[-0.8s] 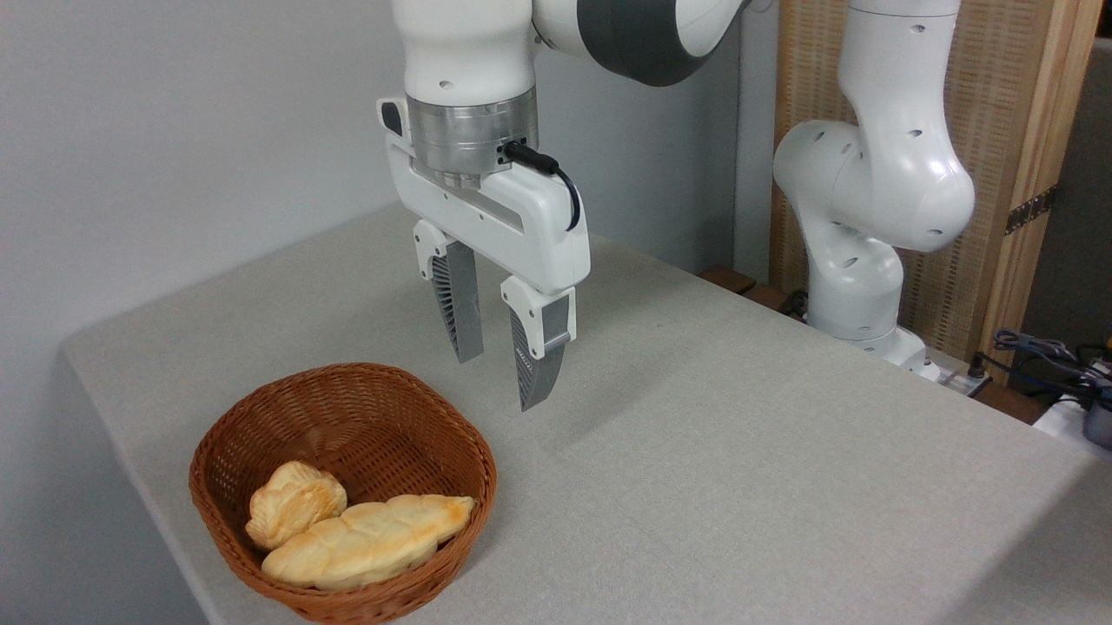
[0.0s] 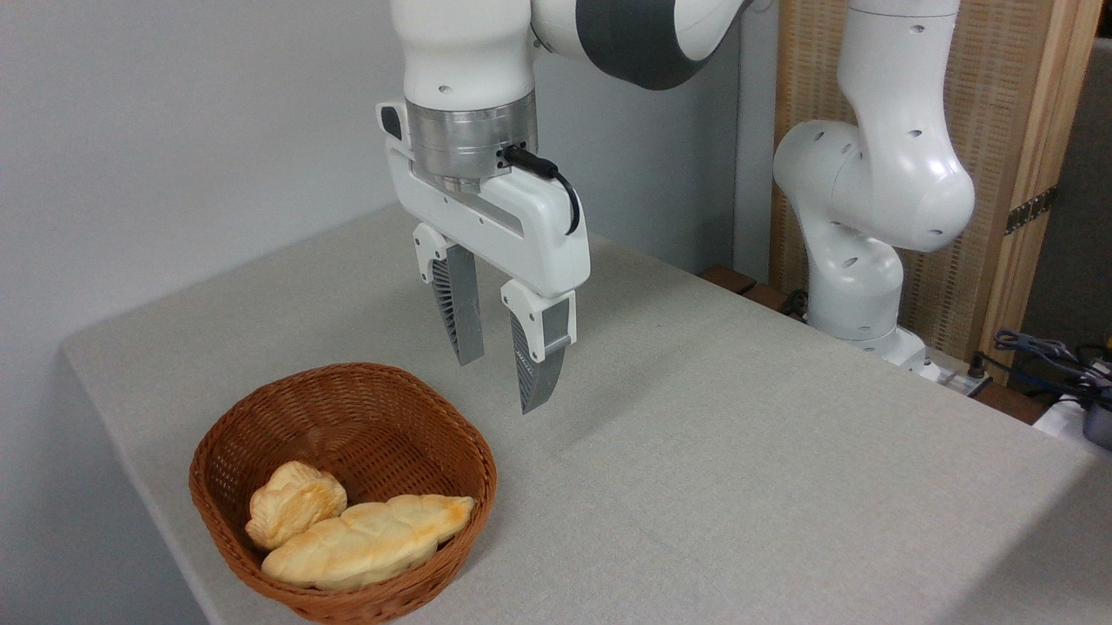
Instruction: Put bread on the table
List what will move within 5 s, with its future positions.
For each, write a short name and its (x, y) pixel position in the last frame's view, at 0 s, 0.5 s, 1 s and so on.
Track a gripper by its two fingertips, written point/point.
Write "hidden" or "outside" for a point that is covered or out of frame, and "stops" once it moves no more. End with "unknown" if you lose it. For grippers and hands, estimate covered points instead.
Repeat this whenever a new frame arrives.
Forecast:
small round bread roll: (295, 505) (295, 505) (295, 505) (295, 505) (295, 505) (295, 505) (295, 505) (295, 505) (306, 491) (318, 473) (331, 455)
robot gripper: (467, 363)/(528, 411) (467, 363)/(528, 411) (468, 365)/(528, 414) (456, 372)/(514, 421) (399, 390)/(454, 444) (312, 423)/(368, 482) (267, 449)/(321, 505) (251, 463)/(302, 517) (263, 455)/(305, 501) (282, 442)/(313, 477) (300, 430)/(322, 454)

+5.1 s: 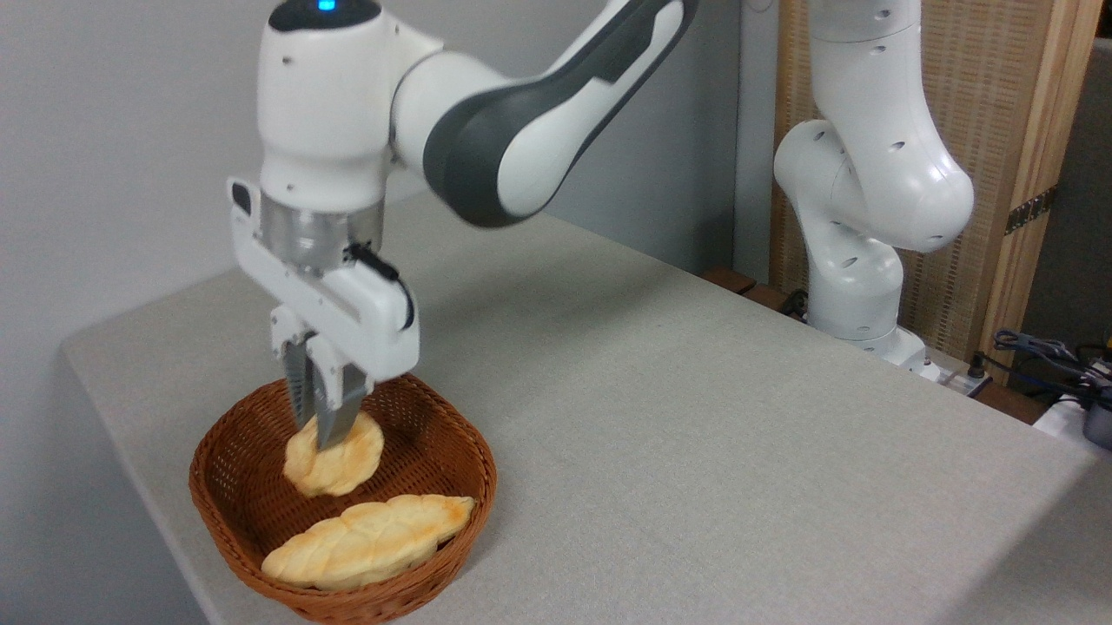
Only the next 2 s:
small round bread roll: (334, 451) (406, 414) (478, 377) (558, 360) (613, 370)
robot gripper: (304, 427)/(323, 450) (376, 395)/(395, 416) (447, 363)/(466, 382) (486, 340)/(518, 368) (480, 335)/(532, 379)

